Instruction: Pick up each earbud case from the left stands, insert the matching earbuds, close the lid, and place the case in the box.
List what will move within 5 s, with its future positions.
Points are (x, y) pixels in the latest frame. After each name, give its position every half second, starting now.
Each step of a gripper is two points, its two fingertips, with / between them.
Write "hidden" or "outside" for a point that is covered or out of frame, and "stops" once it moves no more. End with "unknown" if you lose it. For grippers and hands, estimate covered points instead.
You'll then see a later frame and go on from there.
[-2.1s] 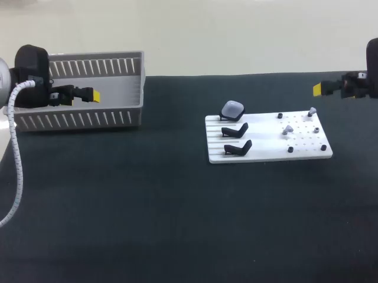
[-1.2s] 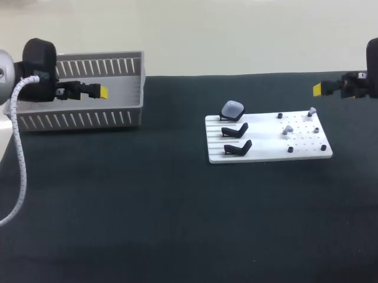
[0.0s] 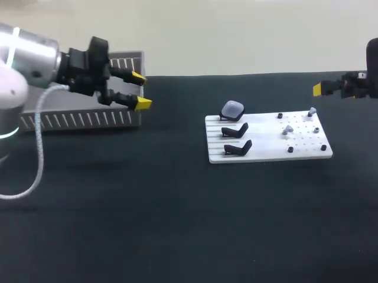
robot's left gripper: (142, 83)/(148, 105) (163, 89)/(166, 109) (165, 88)/(167, 106) (183, 89)/(184, 111) (201, 97)/(202, 118) (210, 101)/(210, 119) (216, 105)/(216, 120) (222, 108)/(222, 118) (226, 107)/(226, 116) (228, 108)/(228, 117) (230, 109)/(230, 117)

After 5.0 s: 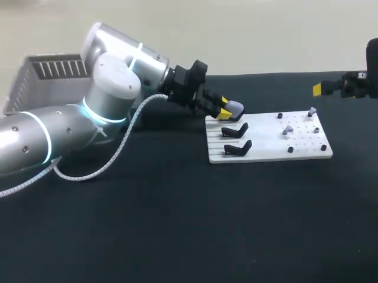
lavender earbud case: (233, 110) (233, 110) (234, 106) (233, 99) (233, 110) (234, 112) (239, 114) stops
robot's left gripper: (230, 109)/(230, 117) (231, 110)/(230, 117) (232, 105)/(232, 112) (232, 98)/(231, 106) (232, 109)/(231, 117) (233, 111)/(233, 119) (236, 113)/(237, 122) stops
robot's right gripper: (315, 93)/(341, 95) (315, 93)/(341, 95) (315, 93)/(341, 95) (315, 93)/(341, 95) (315, 93)/(341, 95) (315, 93)/(341, 95) (315, 93)/(341, 95) (315, 93)/(341, 95) (290, 105)/(316, 98) (267, 119)/(296, 110) (251, 119)/(283, 110)

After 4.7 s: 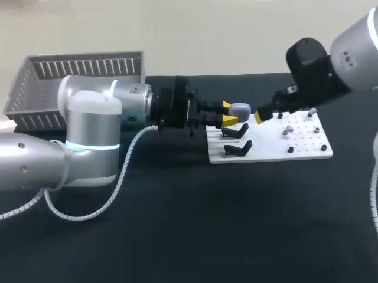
robot's right gripper: (260, 120)/(290, 111) (246, 120)/(278, 111) (241, 119)/(271, 111) (241, 119)/(271, 111) (244, 115)/(274, 108) (250, 99)/(281, 91) (279, 101)/(313, 87) (301, 111)/(332, 94) (297, 117)/(326, 101) (305, 117)/(322, 107) (305, 117)/(318, 108)

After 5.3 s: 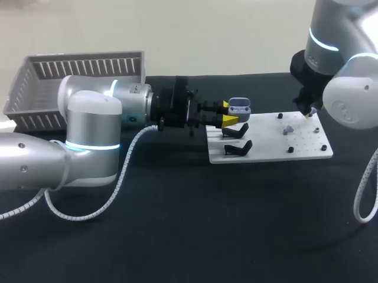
lavender earbud: (312, 111) (312, 111) (312, 111) (313, 111) (314, 109) (309, 106) (290, 106) (273, 103) (270, 106) (251, 107) (243, 105)
robot's right gripper: (307, 115)/(319, 108) (309, 116)/(320, 109) (309, 116)/(319, 110) (311, 115)/(319, 110) (312, 114)/(317, 111) (308, 108)/(313, 105) (289, 107)/(295, 105) (266, 102)/(274, 100) (268, 103)/(276, 102) (245, 105)/(253, 106) (240, 105)/(247, 107)

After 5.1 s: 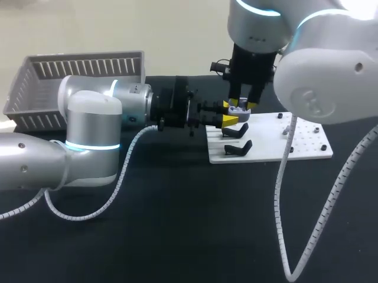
robot's right gripper: (240, 105)/(248, 107) (243, 103)/(250, 105) (242, 102)/(249, 105) (242, 103)/(248, 107) (239, 101)/(245, 105) (241, 103)/(247, 107) (242, 102)/(248, 106) (243, 103)/(249, 107) (241, 102)/(252, 110) (234, 104)/(271, 120) (269, 110)/(306, 126)

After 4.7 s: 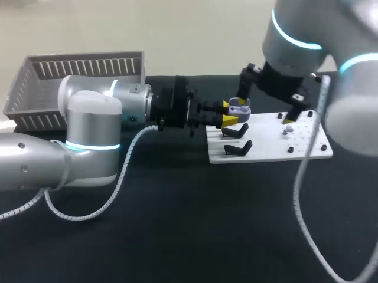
lavender earbud: (288, 129) (288, 129) (288, 129) (288, 129) (288, 129) (288, 129) (289, 125) (291, 116) (291, 107) (274, 102) (252, 102)
robot's right gripper: (245, 105)/(282, 121) (279, 110)/(310, 124) (288, 121)/(306, 127) (288, 125)/(303, 130) (290, 129)/(303, 133) (286, 128)/(297, 132) (287, 130)/(296, 133) (288, 124)/(295, 126) (289, 105)/(296, 107) (272, 102)/(279, 102) (245, 101)/(253, 100)

